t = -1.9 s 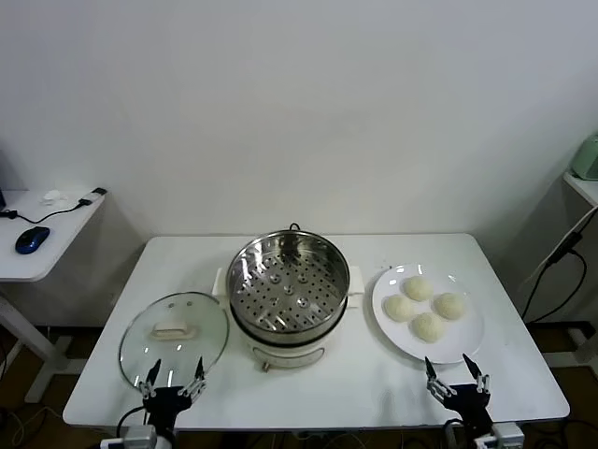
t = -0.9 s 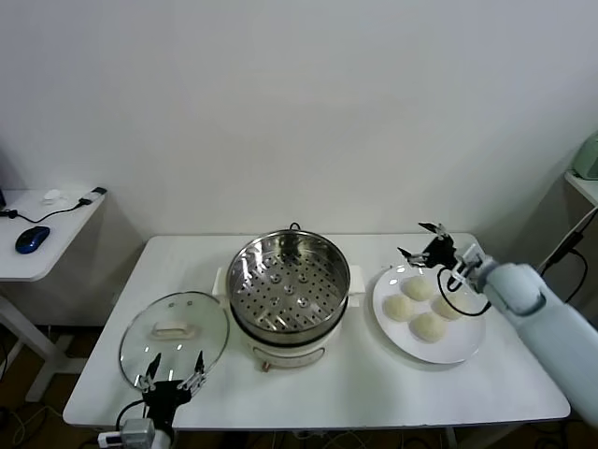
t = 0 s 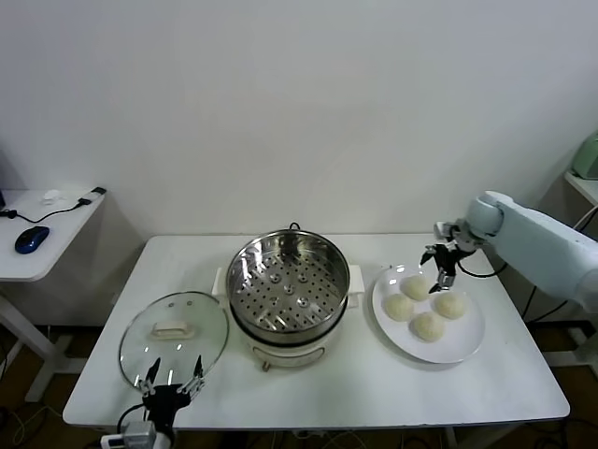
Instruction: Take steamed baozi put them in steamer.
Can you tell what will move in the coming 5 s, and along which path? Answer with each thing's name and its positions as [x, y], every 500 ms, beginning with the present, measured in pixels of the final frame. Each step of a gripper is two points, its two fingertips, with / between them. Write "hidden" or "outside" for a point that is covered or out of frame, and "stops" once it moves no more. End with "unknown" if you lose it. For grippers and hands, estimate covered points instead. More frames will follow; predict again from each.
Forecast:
white baozi: [418, 288] [417, 288] [412, 279] [389, 240] [340, 242] [301, 260] [293, 263] stops
robot's right gripper: [425, 267]/[433, 295] [421, 272]/[427, 299] [421, 275]/[425, 296] [397, 223]/[405, 244] [310, 238]/[335, 254] [290, 255]/[316, 261] [280, 258]/[311, 264] [303, 226]/[338, 237] [408, 243]/[429, 272] [410, 284]/[420, 314] [401, 294]/[407, 322]

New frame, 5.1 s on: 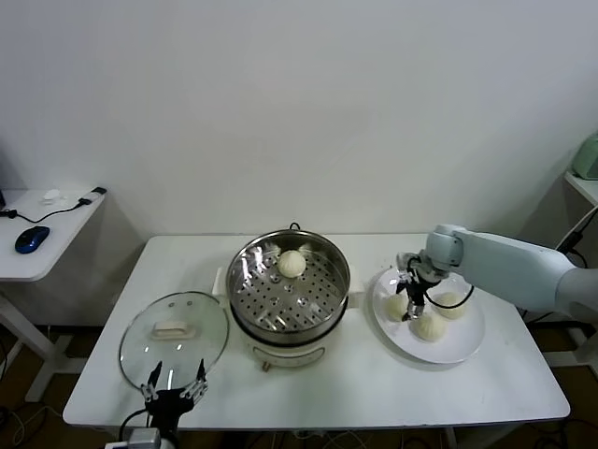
white baozi: [398, 306] [361, 269] [323, 232] [267, 267] [260, 286] stops
white baozi: [428, 326] [428, 326] [428, 326] [428, 326] [428, 326] [428, 326] [428, 326] [428, 326] [428, 326] [413, 303] [376, 246]
robot's left gripper: [159, 362]/[200, 359] [160, 361]/[201, 358] [164, 355]/[205, 352] [162, 353]/[203, 350] [163, 353]/[204, 350] [163, 350]/[204, 348] [159, 348]/[201, 346] [158, 353]/[200, 350] stops
robot's right gripper: [402, 296]/[407, 321] [399, 256]/[404, 280] [312, 225]/[314, 253] [272, 261]/[273, 289] [265, 273]/[265, 302] [281, 249]/[287, 281] [400, 250]/[411, 282] [429, 300]/[441, 332] [429, 312]/[438, 344] [430, 312]/[436, 335] [376, 231]/[389, 253]

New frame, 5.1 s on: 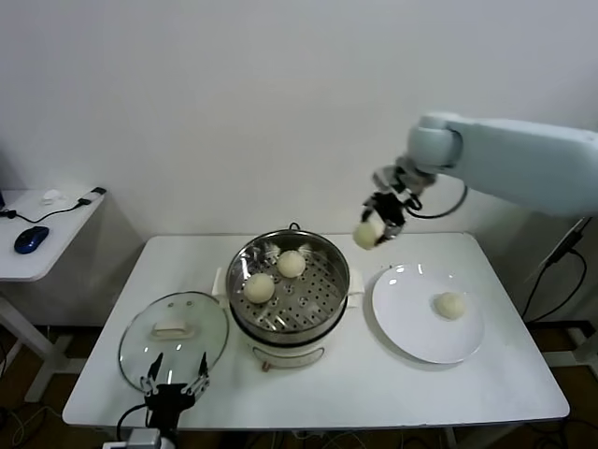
white baozi: [368, 235] [298, 285] [291, 318] stops
white baozi: [450, 305] [450, 305] [450, 305] [450, 305] [450, 305] [450, 305] [450, 305] [449, 303] [423, 273] [379, 225] [358, 249]
robot's right gripper: [350, 225]/[366, 247] [288, 286]/[316, 295] [282, 316]/[310, 320] [272, 310]/[311, 315] [352, 233]/[386, 254] [442, 259]/[459, 289] [457, 287]/[468, 317] [450, 290]/[458, 318] [446, 276]/[453, 299] [376, 214]/[382, 241] [323, 247]/[328, 274]

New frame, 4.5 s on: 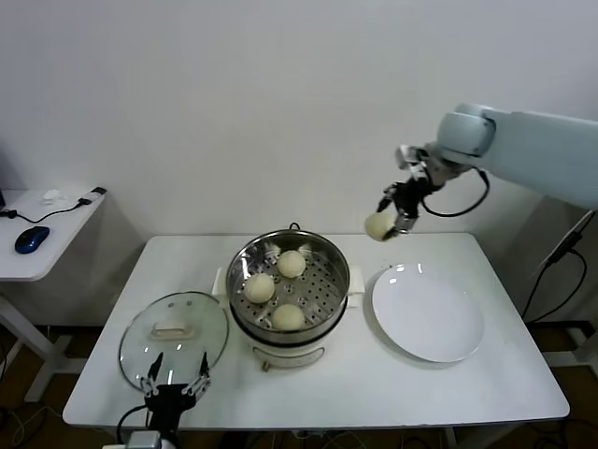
white baozi: [379, 225] [358, 249] [337, 273] [320, 292] stops
robot's left gripper: [160, 354]/[203, 352] [158, 353]/[201, 351] [159, 354]/[202, 352] [158, 352]/[200, 350] [161, 347]/[204, 346] [153, 338]/[196, 337] [140, 328]/[184, 330] [127, 322]/[165, 333] [148, 324]/[165, 341] [156, 313]/[165, 331] [159, 312]/[165, 327]
robot's right gripper: [376, 214]/[382, 241] [323, 247]/[328, 274] [325, 279]/[331, 305] [315, 267]/[323, 300] [303, 191]/[294, 224] [387, 180]/[360, 200] [438, 265]/[406, 274] [449, 317]/[415, 320] [456, 334]/[421, 335] [462, 340]/[426, 340] [461, 342]/[424, 342]

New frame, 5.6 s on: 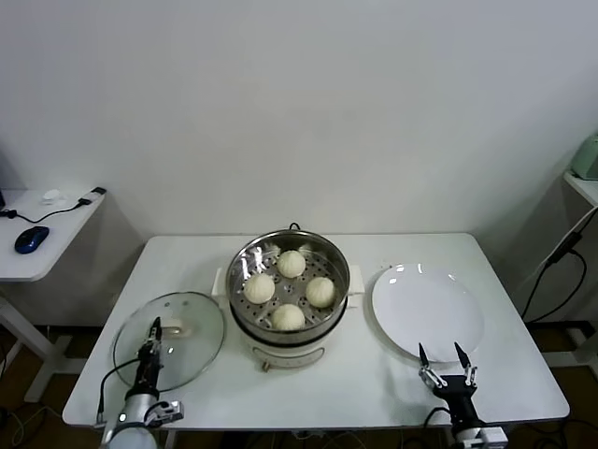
glass lid with white handle: [169, 340] [140, 318] [153, 279] [224, 272] [278, 273] [283, 276] [288, 280] stops
robot's left gripper: [157, 317]/[158, 319] [128, 296]/[129, 298] [121, 248]/[123, 250] [201, 241]/[203, 243] [260, 241]/[261, 243] [278, 244]/[279, 246] [275, 248]/[275, 250] [271, 252]/[272, 254] [271, 249]/[273, 256] [267, 242]/[275, 265] [204, 246]/[235, 268]
robot's right gripper: [459, 343]/[423, 343] [465, 340]/[428, 340] [466, 333]/[429, 334] [463, 329]/[425, 331] [466, 332]/[428, 334] [471, 335]/[433, 336] [473, 334]/[435, 334] [473, 334]/[434, 333] [472, 332]/[433, 332] stops

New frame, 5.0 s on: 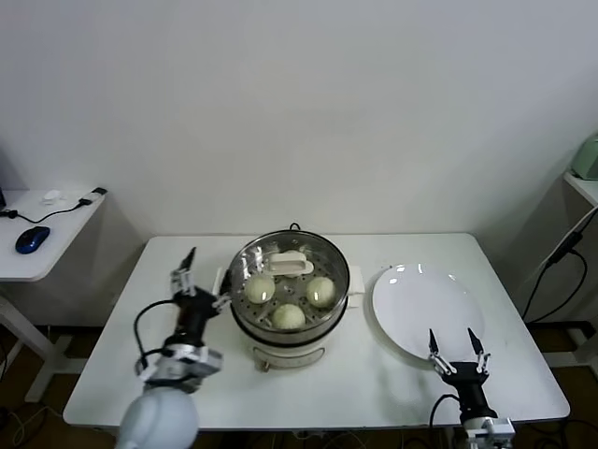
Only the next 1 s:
robot's left gripper: [204, 246]/[235, 268] [141, 295]/[183, 302] [129, 322]/[171, 322]

